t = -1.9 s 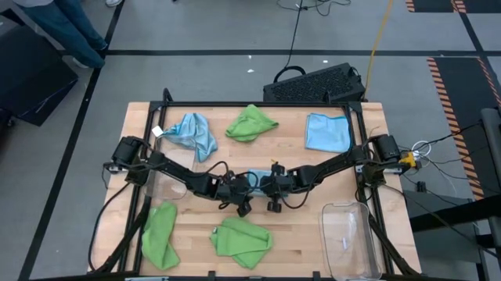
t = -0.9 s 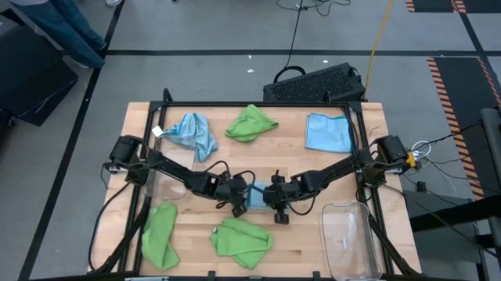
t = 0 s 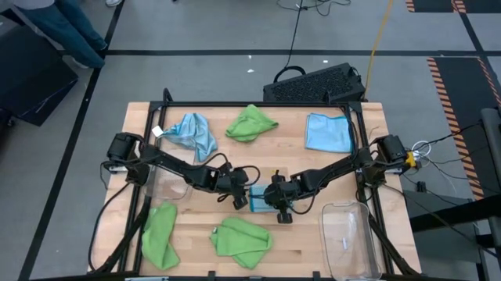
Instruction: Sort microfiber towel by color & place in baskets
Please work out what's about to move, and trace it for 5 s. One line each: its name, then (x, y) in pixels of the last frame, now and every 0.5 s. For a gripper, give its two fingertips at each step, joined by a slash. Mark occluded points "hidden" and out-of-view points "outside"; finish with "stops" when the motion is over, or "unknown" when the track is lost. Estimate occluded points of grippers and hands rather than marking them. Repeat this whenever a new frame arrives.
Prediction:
folded blue towel: (270, 198) (270, 198) (270, 198) (271, 198) (269, 199) (265, 199) (265, 201) (263, 201) (261, 201) stops
robot's left gripper: (245, 182)/(248, 191) (247, 186)/(250, 195) (249, 194)/(249, 194) (254, 197)/(254, 197) (250, 196)/(250, 196) (248, 194)/(249, 195) (248, 187)/(248, 187) (249, 187)/(249, 187) (249, 188)/(249, 189) (246, 181)/(247, 182) (248, 189)/(248, 190)
robot's right gripper: (270, 206)/(270, 206) (270, 205)/(270, 205) (270, 205)/(270, 205) (270, 206)/(270, 206) (270, 206)/(270, 206) (269, 208)/(269, 208) (261, 208)/(261, 208) (249, 208)/(249, 208) (249, 211)/(250, 207) (255, 212)/(255, 201) (260, 220)/(260, 209)

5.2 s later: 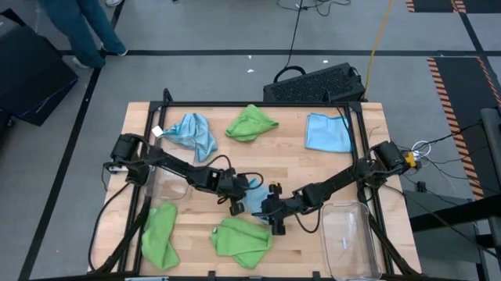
folded blue towel: (258, 201) (260, 199) (261, 197) (262, 196) (262, 197) (263, 197) (269, 191) (285, 178) stops
robot's left gripper: (244, 195)/(244, 196) (239, 200)/(239, 201) (243, 193)/(244, 194) (249, 192)/(249, 192) (248, 194)/(248, 195) (248, 194)/(248, 195) (250, 196)/(250, 197) (245, 177)/(245, 178) (245, 166)/(245, 167) (242, 166)/(243, 167) (242, 161)/(242, 162)
robot's right gripper: (262, 218)/(262, 208) (272, 215)/(271, 206) (271, 208)/(270, 199) (275, 206)/(274, 197) (271, 214)/(270, 206) (274, 214)/(274, 205) (283, 201)/(283, 193) (298, 193)/(298, 184) (291, 170)/(296, 159) (289, 171)/(291, 162) (290, 175)/(290, 169)

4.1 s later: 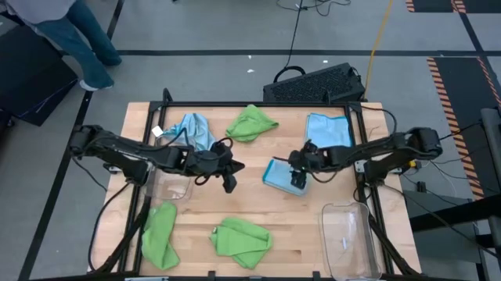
folded blue towel: (285, 177) (285, 177) (285, 178) (285, 180) (285, 182) (287, 188) (283, 199) (274, 208) (274, 209) (279, 206) (282, 206)
robot's left gripper: (245, 165)/(245, 166) (242, 166)/(242, 167) (242, 160)/(242, 161) (242, 159)/(242, 160) (242, 159)/(242, 160) (242, 159)/(242, 160) (243, 168)/(244, 168) (242, 178)/(242, 179) stops
robot's right gripper: (289, 171)/(293, 160) (289, 171)/(291, 163) (290, 176)/(290, 171) (290, 175)/(290, 174) (289, 176)/(289, 176) (294, 183)/(294, 183) (294, 194)/(294, 194) (276, 206)/(276, 206) (272, 207)/(272, 206) (285, 203)/(285, 203) (287, 198)/(287, 198)

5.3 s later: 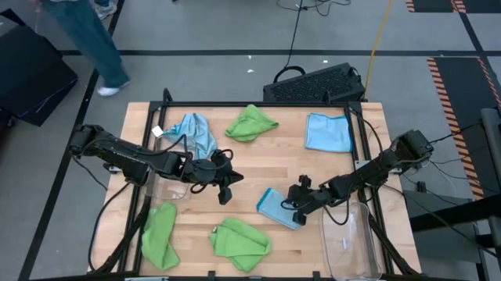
folded blue towel: (281, 208) (281, 208) (284, 204) (286, 200) (288, 198) (287, 207) (286, 215) (297, 229) (318, 239) (331, 236) (339, 242)
robot's left gripper: (244, 177)/(244, 178) (244, 177)/(244, 178) (244, 177)/(244, 178) (244, 177)/(244, 178) (244, 177)/(244, 178) (244, 177)/(244, 178) (247, 180)/(247, 181) (246, 188)/(246, 189) stops
robot's right gripper: (286, 201)/(286, 201) (286, 201)/(286, 201) (287, 197)/(287, 197) (296, 191)/(297, 191) (299, 194)/(299, 194) (300, 196)/(300, 196) (296, 207)/(296, 207) (299, 229)/(299, 229) (330, 242)/(330, 242) (347, 232)/(348, 231) (344, 241)/(344, 241)

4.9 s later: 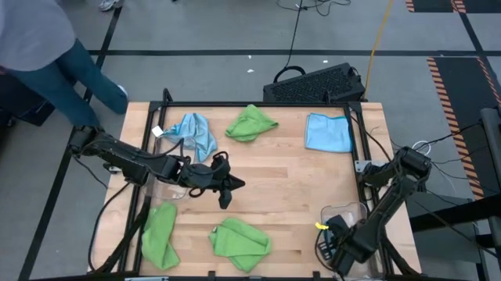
square blue towel: (328, 133) (328, 133) (328, 133) (328, 133) (328, 133) (328, 133) (326, 134) (323, 136) (297, 167) (290, 181) (291, 180)
robot's left gripper: (245, 184)/(246, 185) (245, 183)/(246, 183) (245, 181)/(246, 182) (245, 184)/(245, 185) (244, 179)/(246, 184) (240, 176)/(243, 184) (237, 171)/(242, 178) (239, 168)/(243, 174) (239, 172)/(243, 179) (237, 191)/(238, 200) (253, 180)/(256, 189)
robot's right gripper: (340, 242)/(340, 241) (350, 239)/(351, 239) (357, 231)/(366, 227) (339, 225)/(347, 220) (307, 193)/(313, 188) (304, 155)/(312, 149) (310, 143)/(317, 138) (300, 151)/(305, 148) (288, 190)/(288, 189) (281, 203)/(282, 196) (284, 202)/(284, 196)

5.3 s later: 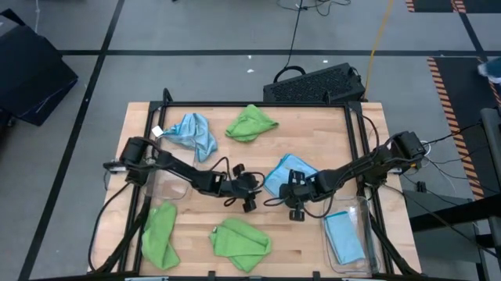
robot's left gripper: (259, 183)/(262, 192) (261, 182)/(264, 189) (265, 184)/(265, 186) (265, 185)/(265, 185) (264, 185)/(264, 186) (263, 183)/(264, 186) (263, 171)/(265, 177) (283, 197)/(284, 204) (276, 202)/(277, 208) (282, 195)/(284, 201) (277, 179)/(279, 186)
robot's right gripper: (286, 202)/(286, 197) (285, 203)/(286, 198) (283, 196)/(283, 191) (285, 198)/(285, 194) (292, 211)/(292, 207) (289, 208)/(289, 203) (289, 182)/(291, 178) (291, 178)/(293, 175) (293, 162)/(295, 158) (286, 167)/(288, 163) (298, 185)/(299, 181)

